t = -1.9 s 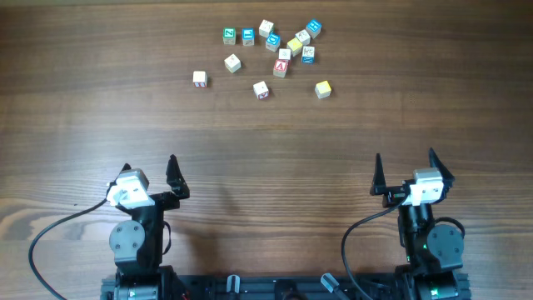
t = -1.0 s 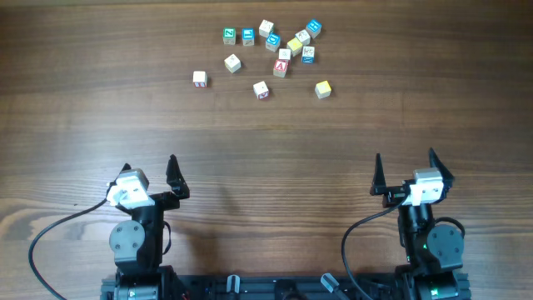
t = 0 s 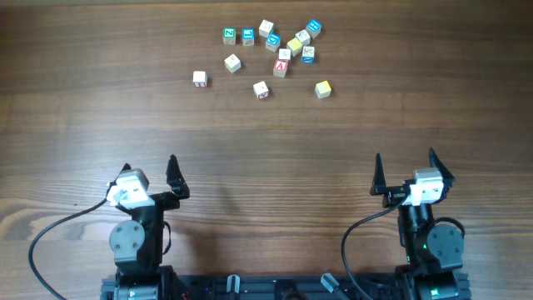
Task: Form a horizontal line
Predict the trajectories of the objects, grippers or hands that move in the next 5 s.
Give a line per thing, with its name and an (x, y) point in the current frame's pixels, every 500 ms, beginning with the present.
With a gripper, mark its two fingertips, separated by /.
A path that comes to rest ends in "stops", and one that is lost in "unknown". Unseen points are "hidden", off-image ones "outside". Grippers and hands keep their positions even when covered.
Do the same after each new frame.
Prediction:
robot's left gripper: (130, 165)/(172, 157) (130, 165)/(172, 157) (130, 165)/(172, 157) (130, 165)/(172, 157) (130, 165)/(172, 157) (130, 165)/(172, 157) (118, 146)/(176, 164) (83, 7)/(145, 11) (147, 3)/(174, 1) (215, 60)/(215, 60) (257, 87)/(270, 84)

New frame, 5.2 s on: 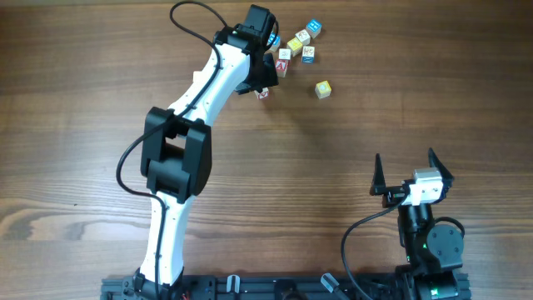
white block with red letter: (261, 90) (261, 90) (257, 91) (253, 96) (240, 118) (253, 142) stops
robot's left gripper: (252, 86)/(271, 82) (252, 91)/(266, 88) (250, 89)/(264, 88) (249, 94)/(256, 93) (235, 113)/(244, 113) (254, 145)/(262, 145) (246, 143)/(263, 143) (248, 143)/(260, 142) (237, 141)/(271, 140) (233, 68)/(233, 68) (196, 32)/(217, 26)

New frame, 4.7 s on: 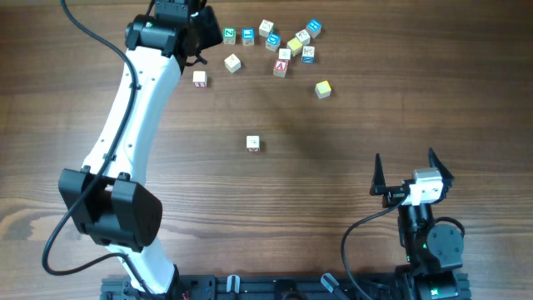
white block with red letter: (200, 79) (200, 79) (200, 79) (200, 79) (200, 79) hidden (198, 83) (217, 108) (230, 136) (231, 143) (231, 143)
robot's left gripper: (194, 33)/(212, 27) (201, 38)/(221, 31) (183, 65)/(208, 62) (187, 75)/(208, 73) (191, 77)/(209, 75) (193, 80)/(209, 79) (197, 79)/(207, 78) (204, 102)/(214, 101) (228, 139)/(237, 137) (223, 141)/(241, 138) (213, 125)/(230, 121)

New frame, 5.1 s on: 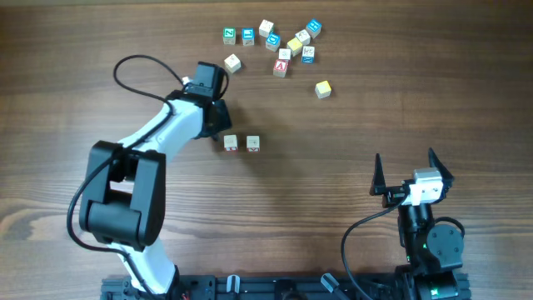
robot's left gripper: (205, 127)/(220, 122) (212, 141)/(213, 141) (223, 142)/(224, 142) (231, 136)/(232, 136) (232, 140)/(232, 140) (229, 122)/(229, 122) (241, 123)/(241, 123) (243, 130)/(243, 130) (244, 131)/(244, 131) (245, 132)/(245, 132) (240, 130)/(240, 130)

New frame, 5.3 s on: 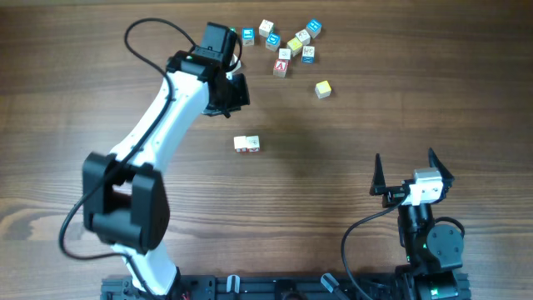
robot's left gripper: (237, 103)/(237, 103) (244, 124)/(244, 124) (245, 127)/(245, 127) (246, 131)/(246, 131) (245, 132)/(245, 132) (245, 133)/(245, 133) (240, 123)/(243, 122) (227, 142)/(227, 142) (233, 142)/(233, 142) (230, 140)/(230, 140) (139, 137)/(154, 125)

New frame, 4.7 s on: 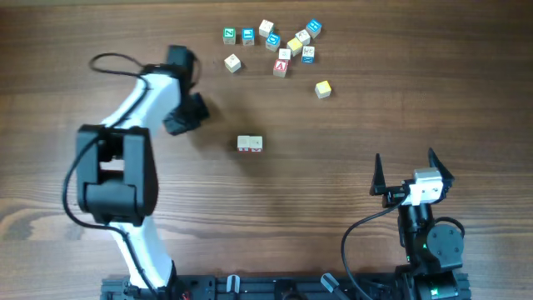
yellow-topped block: (323, 89) (323, 89) (323, 89) (323, 89) (323, 89) (323, 89) (323, 89) (323, 89) (323, 89) (313, 94) (301, 101)
robot's left gripper: (197, 128)/(197, 128) (129, 144)/(157, 120) stops
robot's right gripper: (378, 154)/(427, 148) (378, 154)/(427, 148) (378, 154)/(427, 148) (378, 154)/(427, 148) (371, 154)/(421, 143) (376, 87)/(432, 63) (329, 57)/(366, 48) (327, 77)/(345, 74) (305, 84)/(335, 75) (311, 92)/(331, 86) (321, 92)/(329, 90)

